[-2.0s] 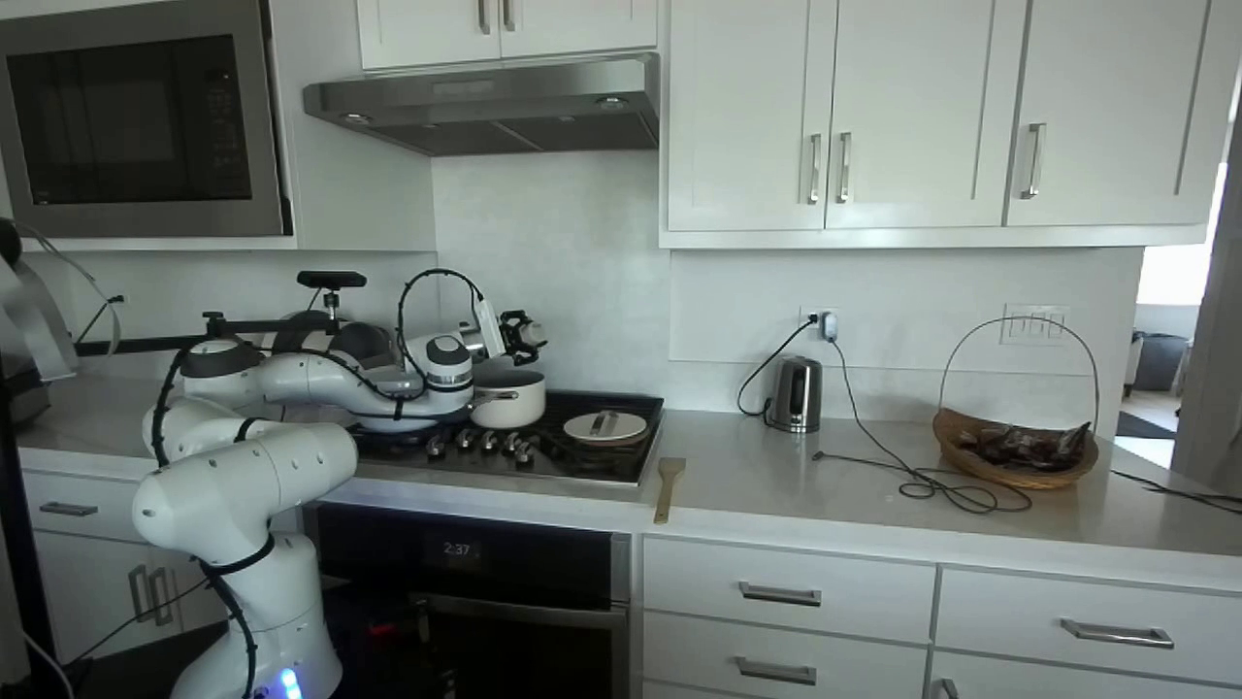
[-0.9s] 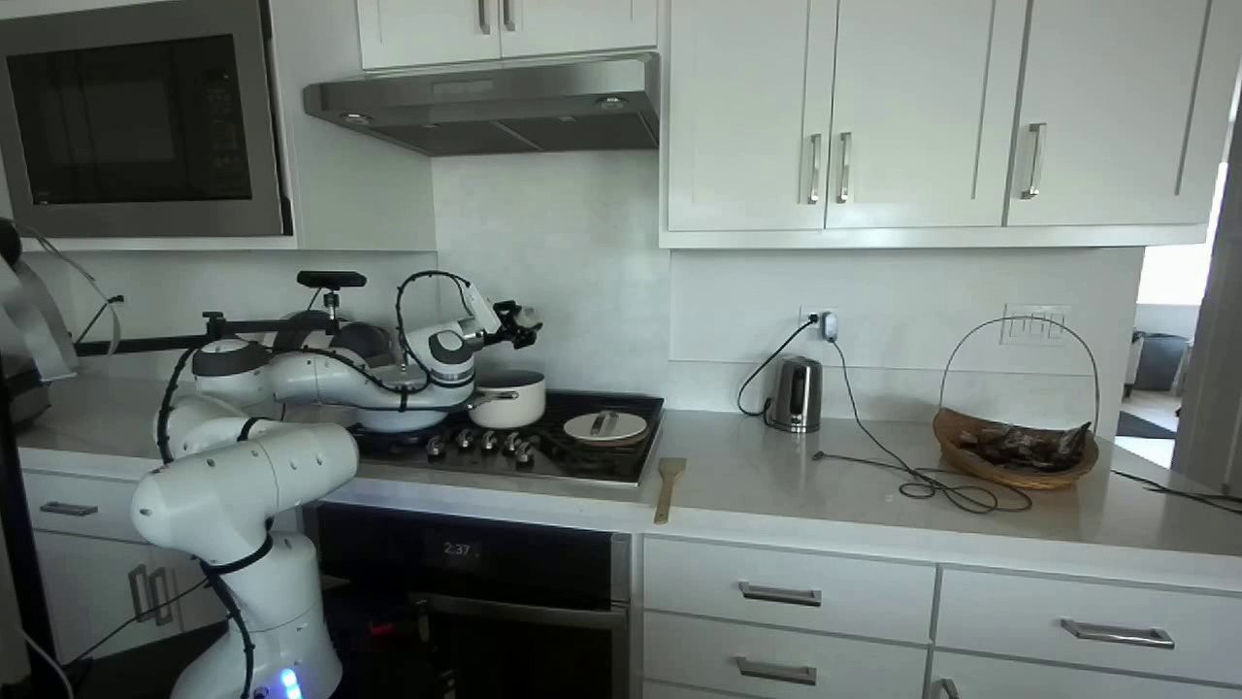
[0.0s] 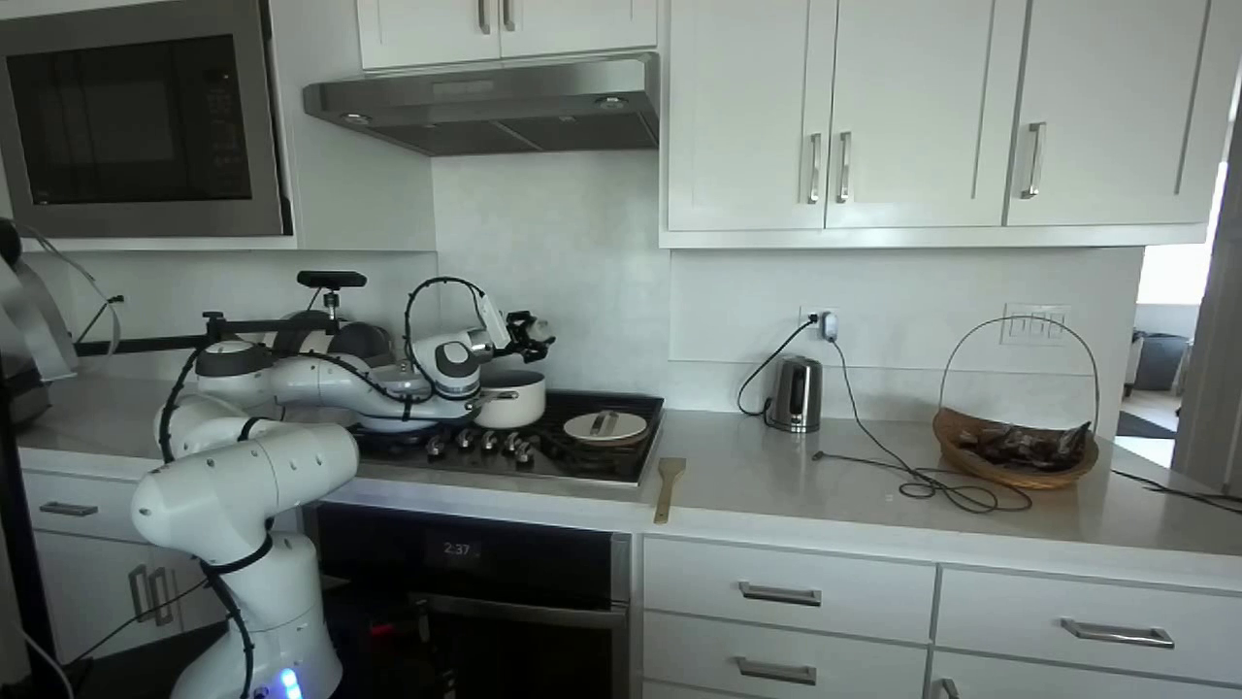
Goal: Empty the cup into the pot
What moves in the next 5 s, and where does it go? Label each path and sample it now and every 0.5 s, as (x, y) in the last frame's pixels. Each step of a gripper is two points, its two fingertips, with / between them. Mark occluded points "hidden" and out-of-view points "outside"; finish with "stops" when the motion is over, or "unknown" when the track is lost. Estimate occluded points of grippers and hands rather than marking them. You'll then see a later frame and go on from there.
clear plastic cup: (538, 330) (532, 326) (533, 330) (537, 336) (550, 333) (567, 321) (584, 320) (603, 323) (622, 330) (640, 339) (648, 348)
gripper: (545, 322)/(553, 338) (539, 318)/(547, 334) (536, 318)/(544, 333) (544, 327)/(549, 345) (559, 324)/(560, 345) (580, 310)/(575, 330) (599, 311)/(589, 328) (619, 317)/(606, 332) (639, 326)/(624, 339) (657, 334)/(641, 348) (661, 346)/(644, 358)

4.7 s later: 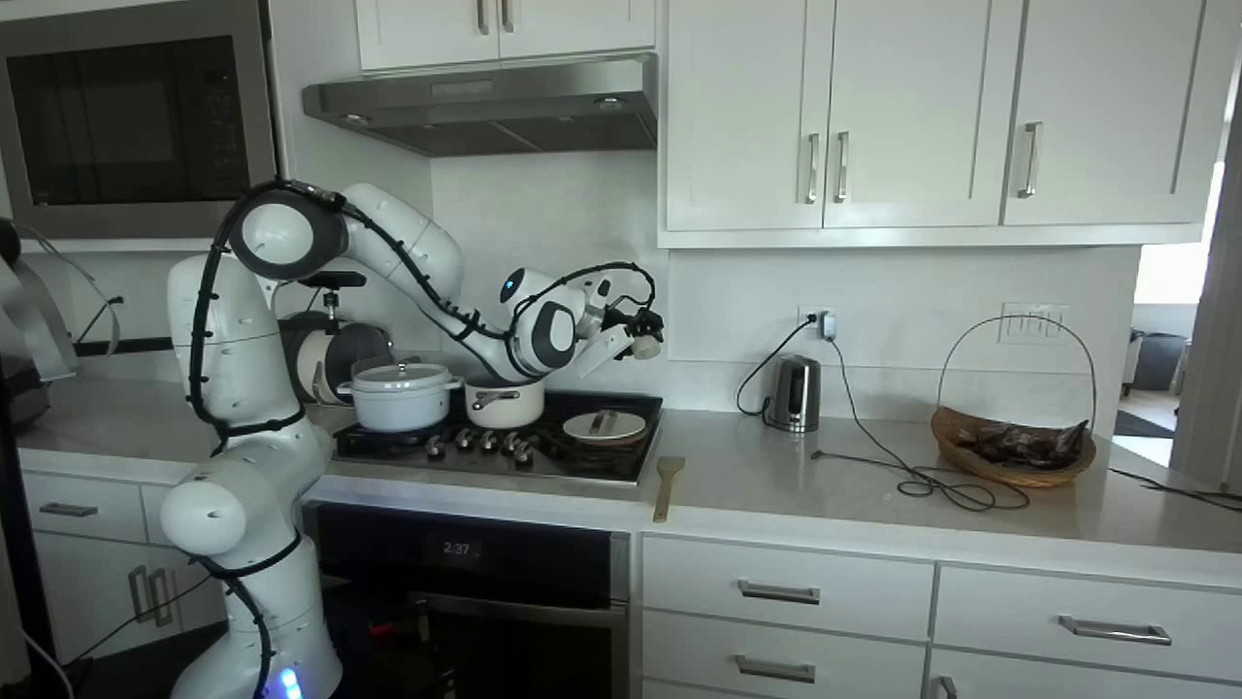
clear plastic cup: (646, 342) (649, 351) (654, 377) (659, 412) (664, 447) (666, 464) (679, 461) (705, 466) (715, 466) stops
gripper: (661, 338)/(645, 351) (661, 350)/(643, 360) (682, 363)/(663, 370) (709, 391)/(686, 396) (681, 436)/(658, 442) (671, 445)/(648, 451) (691, 437)/(668, 443) (718, 446)/(695, 451) (731, 443)/(708, 448) stops

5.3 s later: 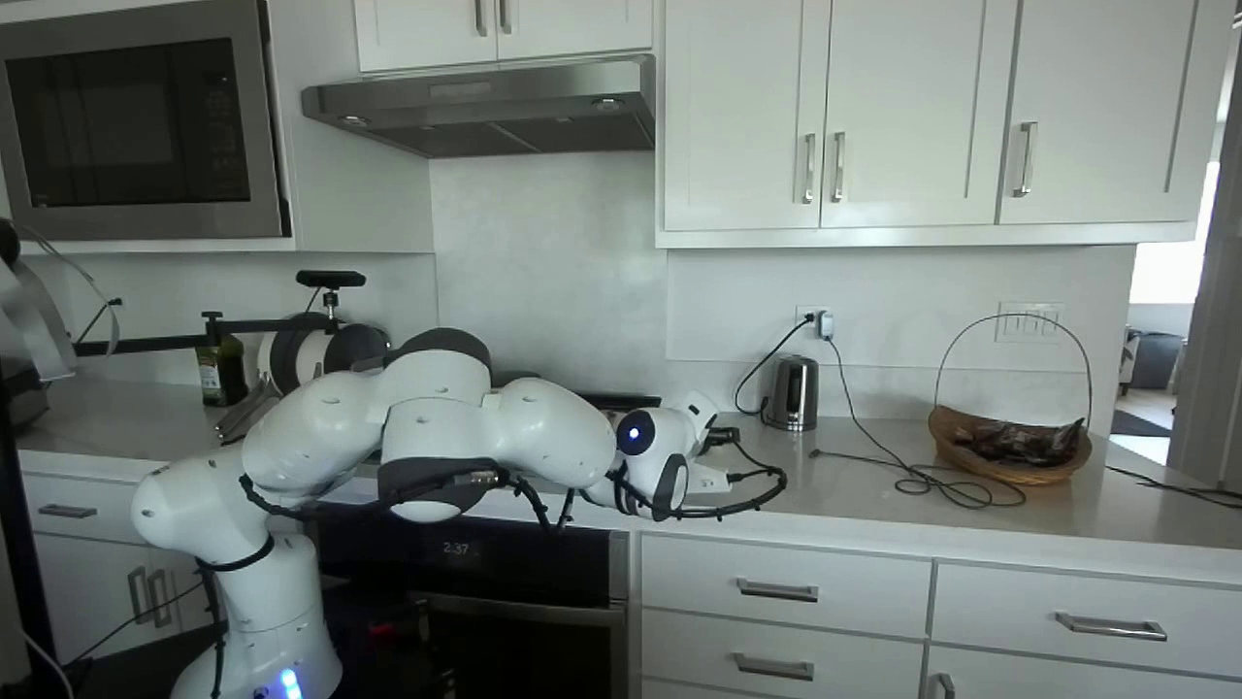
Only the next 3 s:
gripper: (731, 437)/(703, 440) (726, 431)/(689, 437) (725, 425)/(689, 433) (723, 399)/(688, 412) (703, 382)/(670, 402) (679, 381)/(649, 406) (678, 383)/(647, 408)

